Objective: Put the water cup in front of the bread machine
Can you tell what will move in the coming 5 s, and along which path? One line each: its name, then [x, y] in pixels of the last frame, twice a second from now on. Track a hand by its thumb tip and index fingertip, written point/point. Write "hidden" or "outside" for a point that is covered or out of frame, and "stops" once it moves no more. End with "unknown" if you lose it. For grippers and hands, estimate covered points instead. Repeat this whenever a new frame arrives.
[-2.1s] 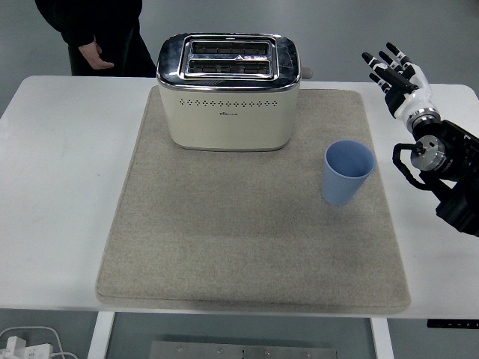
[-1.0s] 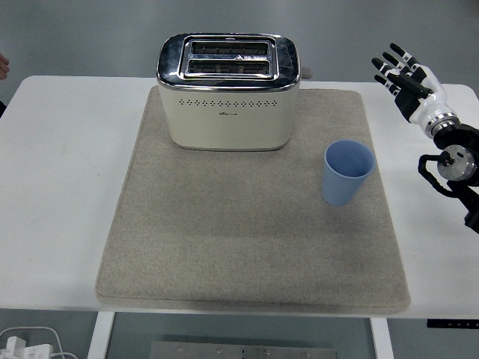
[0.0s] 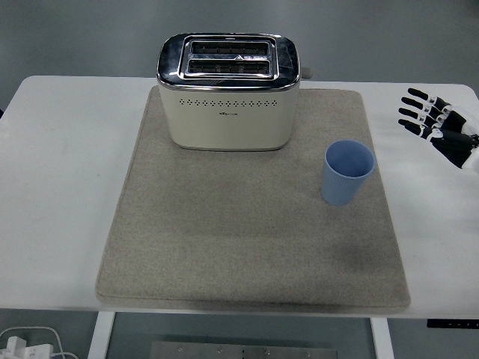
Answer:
black and white robot hand: [406, 126]/[399, 121] [409, 160]/[400, 148] [403, 174]/[396, 159] [391, 172]/[385, 156] [393, 183]/[388, 167] [381, 192]/[379, 176] [375, 191]/[374, 173] [363, 186]/[366, 165] [348, 188]/[353, 158] [340, 189]/[346, 151] [333, 184]/[337, 137]

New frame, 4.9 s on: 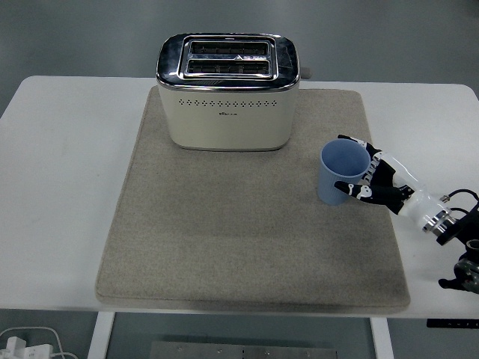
blue plastic cup: [342, 171] [340, 172] [338, 174] [330, 163] [299, 162] [272, 159] [255, 155] [244, 153] [243, 155] [251, 156] [246, 158]
black and white robot hand: [335, 184]/[338, 137] [327, 186]/[330, 139] [323, 186]/[324, 142] [314, 175]/[315, 132] [284, 175]/[283, 131] [257, 174]/[258, 129] [239, 169]/[239, 125] [225, 167]/[225, 124] [225, 168]/[225, 126] [233, 168]/[233, 126] [227, 169]/[228, 128]

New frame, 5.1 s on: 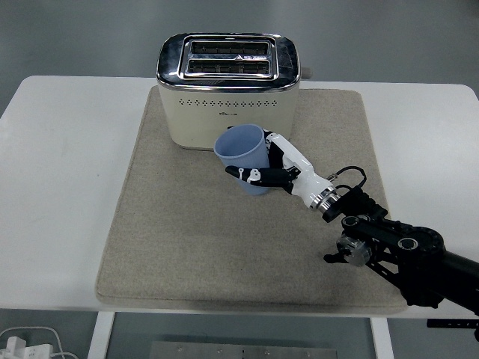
black and white robot hand: [225, 169]/[228, 128] [222, 171]/[225, 129] [228, 169]/[236, 121] [237, 168]/[246, 121] [256, 174]/[264, 129] [284, 177]/[291, 133] [316, 172]/[324, 129] [363, 149]/[365, 114] [420, 122]/[407, 101] [414, 107]/[402, 92] [402, 85]/[389, 71]

